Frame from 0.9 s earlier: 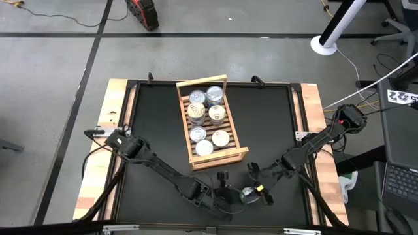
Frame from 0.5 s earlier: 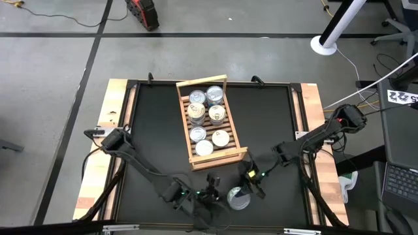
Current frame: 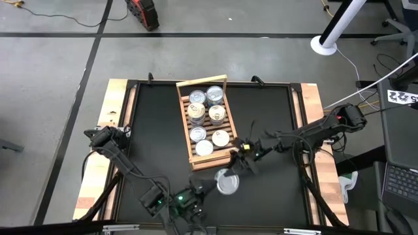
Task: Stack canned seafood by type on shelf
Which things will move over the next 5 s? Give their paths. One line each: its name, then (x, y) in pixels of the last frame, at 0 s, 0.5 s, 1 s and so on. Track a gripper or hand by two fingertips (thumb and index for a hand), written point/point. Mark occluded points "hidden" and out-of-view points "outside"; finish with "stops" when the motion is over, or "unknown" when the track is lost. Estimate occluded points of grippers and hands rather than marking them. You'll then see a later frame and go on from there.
silver seafood can: (227, 181) (222, 170) (219, 160) (219, 160) (219, 160) (209, 151) (192, 135) (183, 127) (190, 131) (196, 134) (197, 134)
left gripper: (216, 181)/(215, 188) (213, 178)/(211, 184) (211, 172)/(209, 179) (215, 161)/(213, 167) (214, 161)/(212, 167) (204, 151)/(202, 157) (187, 136)/(187, 141) (179, 127)/(180, 134) (185, 130)/(187, 136) (191, 133)/(193, 139) (193, 133)/(194, 140)
right gripper: (223, 175)/(225, 176) (220, 163)/(222, 165) (217, 153)/(220, 156) (218, 153)/(220, 155) (220, 156)/(220, 152) (219, 142)/(219, 136) (219, 130)/(219, 126) (218, 129)/(218, 126) (219, 130)/(217, 126) stops
human hand: outside outside outside outside outside outside outside (52, 13)/(50, 20) (35, 32)/(31, 36) outside outside

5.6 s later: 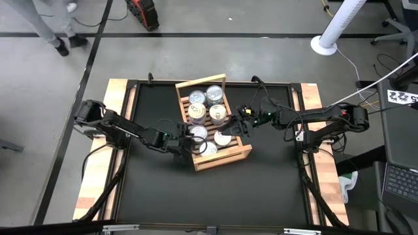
left gripper: (195, 133)/(195, 141) (179, 125)/(182, 137) (164, 116)/(166, 127) (160, 114)/(163, 124) stops
right gripper: (221, 134)/(217, 129) (231, 132)/(226, 126) (256, 122)/(256, 114) (263, 119)/(263, 113) (263, 119)/(264, 115) stops

